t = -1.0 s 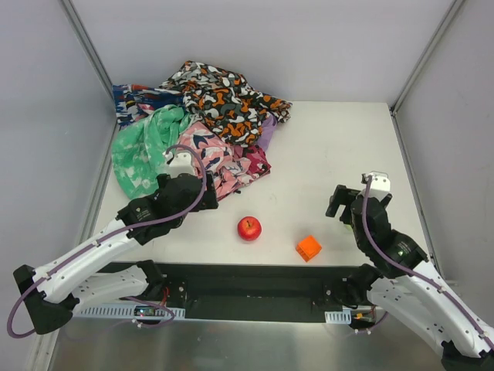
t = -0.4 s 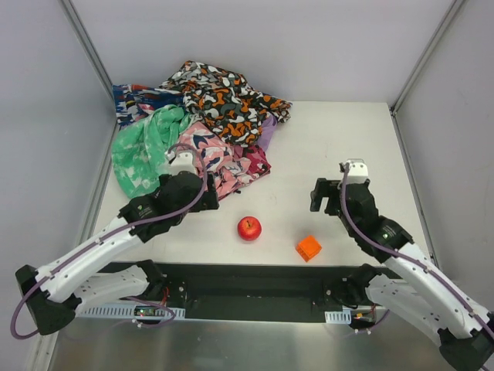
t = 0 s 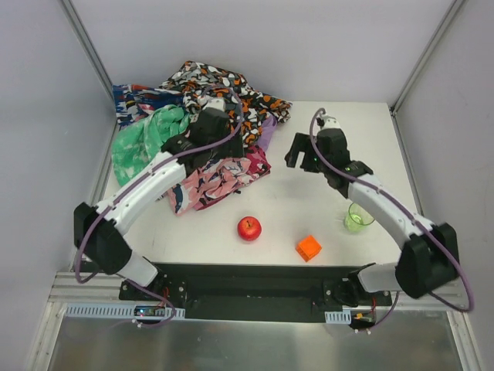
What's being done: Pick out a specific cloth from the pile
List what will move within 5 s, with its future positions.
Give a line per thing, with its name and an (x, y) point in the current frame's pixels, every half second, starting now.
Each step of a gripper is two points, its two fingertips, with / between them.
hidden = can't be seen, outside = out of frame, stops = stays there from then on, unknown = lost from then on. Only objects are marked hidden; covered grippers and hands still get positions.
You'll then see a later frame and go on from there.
purple cloth: (245, 143) (245, 143) (245, 143) (245, 142) (248, 142) (278, 125) (351, 89) (378, 115) (371, 140) (363, 154) (362, 152)
orange and black camouflage cloth: (225, 101) (225, 101) (225, 101) (225, 101) (225, 101) (216, 96) (215, 104) (217, 109) (216, 109) (214, 107) (210, 104)
green tie-dye cloth: (148, 149) (148, 149) (148, 149) (149, 151) (152, 155) (173, 169) (168, 166) (165, 165) (161, 165) (157, 163) (156, 163)
blue patterned cloth: (148, 104) (148, 104) (148, 104) (150, 105) (152, 106) (157, 107) (165, 107) (169, 107) stops
light pink and navy patterned cloth: (208, 172) (209, 172) (210, 172) (212, 174) (215, 177) (232, 184) (272, 214) (278, 219) (278, 219) (277, 218) (254, 201)
magenta camouflage cloth: (241, 166) (241, 166) (241, 166) (241, 167) (243, 166) (254, 157) (271, 166) (271, 169) (271, 170) (270, 170) (261, 159)
red apple: (249, 228) (249, 228) (249, 228) (249, 228) (249, 228) (255, 231) (293, 262) (299, 267) stops
left gripper: (239, 156)/(224, 158) (245, 143)/(232, 145) (245, 141)/(233, 143) (241, 140)/(229, 141) (232, 136)/(222, 137) (213, 127)/(203, 130) (197, 129)/(187, 132) (200, 128)/(188, 131) (240, 154)/(226, 153) (286, 204)/(273, 195) (260, 182)/(246, 180)
right gripper: (289, 165)/(304, 169) (275, 146)/(286, 153) (264, 135)/(272, 144) (262, 137)/(266, 140) (265, 140)/(268, 143) (304, 97)/(308, 101) (392, 41)/(395, 47) (402, 46)/(404, 52) (376, 103)/(382, 110) (358, 156)/(371, 166) (359, 176)/(372, 185)

